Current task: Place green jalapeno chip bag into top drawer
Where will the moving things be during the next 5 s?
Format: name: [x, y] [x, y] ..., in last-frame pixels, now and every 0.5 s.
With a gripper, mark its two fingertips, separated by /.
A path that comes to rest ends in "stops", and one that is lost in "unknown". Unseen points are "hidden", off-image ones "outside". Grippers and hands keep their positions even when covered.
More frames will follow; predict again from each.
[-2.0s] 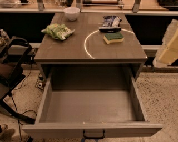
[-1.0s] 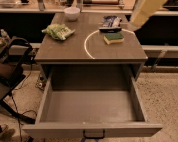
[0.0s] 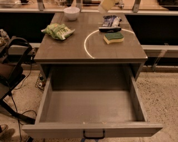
robot gripper: [101, 10]/[105, 11] [93, 16]/[97, 16] [79, 28]/[82, 29] [68, 40]/[69, 36] [64, 43]/[66, 37] [62, 39]/[64, 34] [59, 34]/[62, 29] [57, 35]/[60, 30] [55, 36]/[58, 30] [53, 39]/[56, 32] [53, 39]/[56, 32]

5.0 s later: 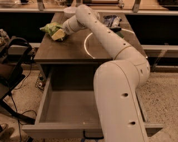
green jalapeno chip bag: [55, 31] [52, 31] [51, 31] [51, 31] [51, 31] [51, 31] [51, 31] [51, 31] [51, 31] [53, 28] [58, 22]
robot gripper: [53, 39]/[56, 32] [53, 38]/[55, 33] [54, 37]/[55, 34] [54, 37]/[55, 34] [54, 37]/[55, 34] [54, 37]/[55, 34] [54, 37]/[55, 34] [54, 37]/[55, 34] [54, 37]/[55, 34] [56, 35]/[57, 32] [61, 30]/[62, 26]

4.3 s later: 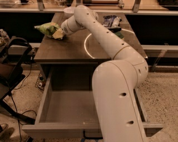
green jalapeno chip bag: [51, 31] [56, 24] [61, 18] [68, 14] [81, 16] [89, 23] [95, 40] [99, 55] [97, 65] [96, 81] [94, 91]
robot gripper: [54, 37]/[55, 34] [59, 31]/[60, 28] [64, 26]/[65, 23] [72, 23]/[73, 19] [85, 26]/[87, 22] [92, 33]/[94, 29] [99, 50]/[101, 46] [102, 65]/[104, 61] [102, 75]/[104, 71] [102, 90]/[104, 85] [101, 100]/[102, 95]

